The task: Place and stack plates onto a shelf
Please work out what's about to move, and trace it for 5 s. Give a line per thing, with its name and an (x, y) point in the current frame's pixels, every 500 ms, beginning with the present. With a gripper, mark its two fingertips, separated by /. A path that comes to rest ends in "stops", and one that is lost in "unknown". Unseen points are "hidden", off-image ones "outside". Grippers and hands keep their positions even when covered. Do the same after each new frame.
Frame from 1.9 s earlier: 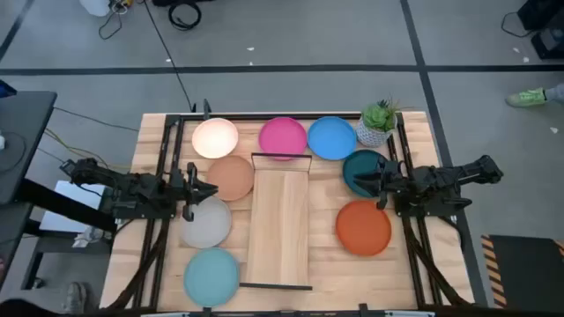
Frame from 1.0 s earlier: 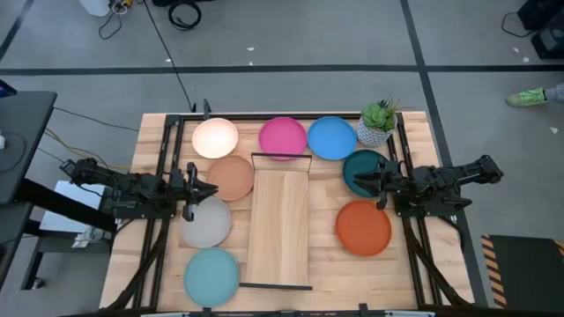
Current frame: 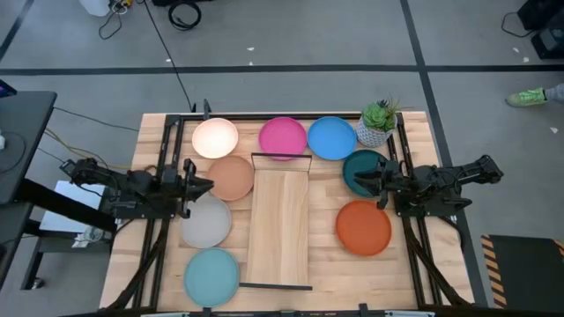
dark teal plate: (367, 173) (367, 173) (367, 173) (367, 173) (367, 171) (353, 178) (336, 187) (313, 191) (288, 193) (277, 195) (276, 195)
robot's left gripper: (214, 182)/(213, 185) (206, 167)/(206, 171) (207, 163)/(207, 166) (212, 160)/(214, 169) (212, 162)/(215, 172) (212, 162)/(215, 172) (216, 171)/(218, 181) (219, 166)/(222, 175) (224, 168)/(227, 177) (225, 174)/(227, 183) (225, 182)/(227, 191)
robot's right gripper: (354, 177)/(354, 172) (353, 169)/(355, 165) (346, 178)/(348, 173) (343, 182)/(348, 174) (347, 186)/(351, 181) (350, 189)/(350, 189) (339, 208)/(339, 208) (317, 219)/(317, 218) (298, 217)/(298, 216) (290, 221)/(289, 219) (294, 222)/(291, 215)

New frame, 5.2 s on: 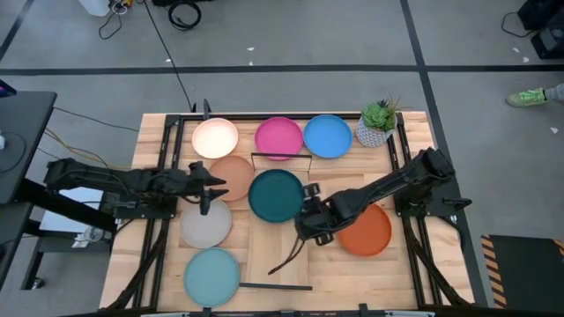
peach plate: (230, 178) (230, 178) (230, 178) (231, 179) (231, 180) (230, 180) (240, 191) (252, 206) (264, 222) (272, 244) (275, 251)
robot's left gripper: (227, 182)/(229, 190) (229, 186)/(231, 194) (231, 189)/(234, 197) (231, 189)/(233, 198) (234, 199)/(235, 208) (232, 200)/(232, 203) (226, 198)/(226, 199) (220, 214)/(220, 215) (245, 244)/(244, 245) (247, 263)/(246, 263) (252, 265)/(251, 266)
robot's right gripper: (309, 216)/(308, 209) (328, 209)/(328, 202) (331, 209)/(332, 202) (330, 209)/(331, 202) (330, 209)/(331, 202) (329, 210)/(330, 203) (328, 210)/(329, 203) (334, 208)/(336, 201) (336, 209)/(338, 203) (333, 214)/(335, 207) (332, 214)/(334, 207)

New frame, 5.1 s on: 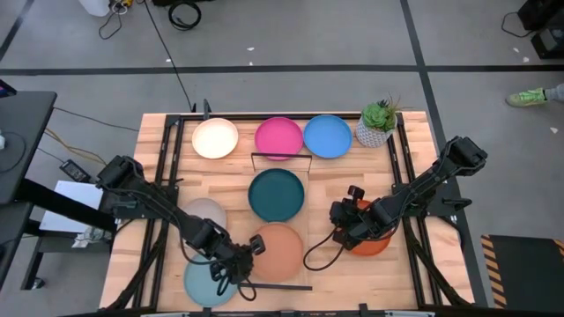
cream plate: (215, 138) (215, 138) (215, 138) (215, 138) (215, 138) (215, 138) (218, 134) (223, 122) (249, 185) (272, 239) (277, 254)
robot's left gripper: (254, 265)/(251, 267) (255, 245)/(251, 251) (252, 228)/(248, 234) (237, 191)/(237, 198) (223, 158)/(225, 164) (216, 152)/(220, 160) (216, 157)/(216, 158) (227, 146)/(227, 146) (244, 209)/(244, 209) (246, 253)/(245, 254) (251, 264)/(250, 264)
robot's right gripper: (332, 213)/(334, 207) (332, 221)/(334, 215) (334, 226)/(336, 219) stops

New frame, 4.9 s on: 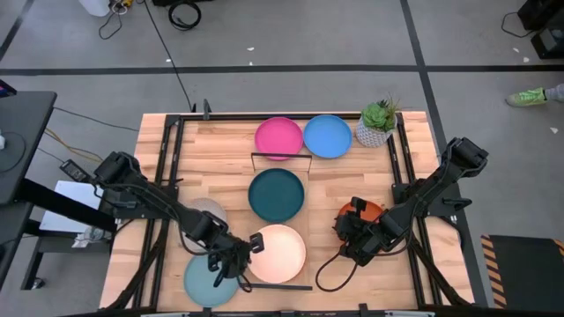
grey plate: (201, 224) (201, 224) (201, 224) (201, 224) (201, 223) (204, 219) (220, 206) (247, 216) (267, 240) (276, 256) (280, 257)
robot's left gripper: (250, 262)/(249, 263) (256, 262)/(250, 265) (241, 240)/(237, 246) (224, 224)/(225, 230) (221, 222)/(226, 232) (222, 225)/(223, 228) (220, 224)/(220, 224) (225, 231)/(225, 232) (242, 247)/(241, 248) (248, 263)/(246, 263) (254, 258)/(249, 260)
robot's right gripper: (334, 227)/(335, 220) (334, 227)/(336, 220) (334, 228)/(336, 221) (334, 228)/(336, 221) (333, 227)/(335, 220) (333, 227)/(335, 220) (330, 223)/(332, 217) (329, 210)/(331, 203) stops

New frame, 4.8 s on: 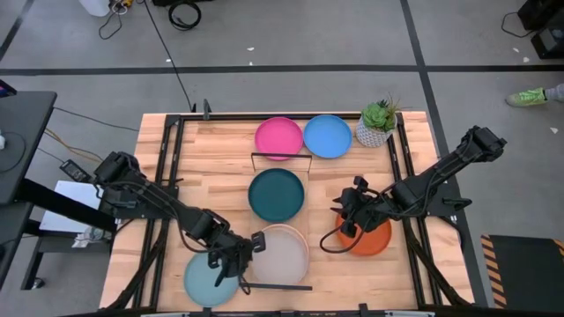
robot's left gripper: (253, 259)/(250, 260) (257, 254)/(252, 257) (257, 255)/(253, 257) (260, 249)/(256, 252) (236, 232)/(235, 236) (234, 231)/(233, 235) (231, 232)/(230, 236) (231, 233)/(230, 238) (238, 232)/(237, 236) stops
robot's right gripper: (331, 209)/(333, 202) (330, 210)/(332, 203) (330, 210)/(332, 203) (331, 212)/(332, 205) (335, 219)/(338, 213) (340, 237)/(342, 230) (342, 243)/(345, 237) (345, 251)/(348, 244) (351, 256)/(352, 250) (363, 256)/(364, 252) (366, 253)/(366, 253)

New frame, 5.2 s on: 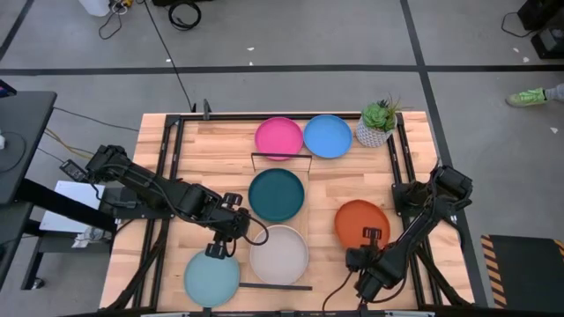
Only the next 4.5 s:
orange plate: (362, 228) (351, 230) (333, 229) (302, 216) (278, 203) (278, 194) stops
robot's left gripper: (238, 230)/(237, 235) (245, 231)/(243, 236) (248, 220)/(244, 230) (249, 222)/(244, 232) (235, 217)/(232, 226) (235, 200)/(234, 209) (236, 180)/(236, 188) (237, 157)/(237, 165) (246, 150)/(243, 157) (250, 146)/(246, 152)
robot's right gripper: (363, 254)/(363, 254) (358, 258)/(358, 258) (343, 257)/(343, 257) (317, 243)/(317, 243) (296, 225)/(296, 225) (295, 216)/(294, 214) (304, 217)/(303, 215) (328, 236)/(328, 233) (331, 238)/(331, 236) (328, 229)/(328, 226)

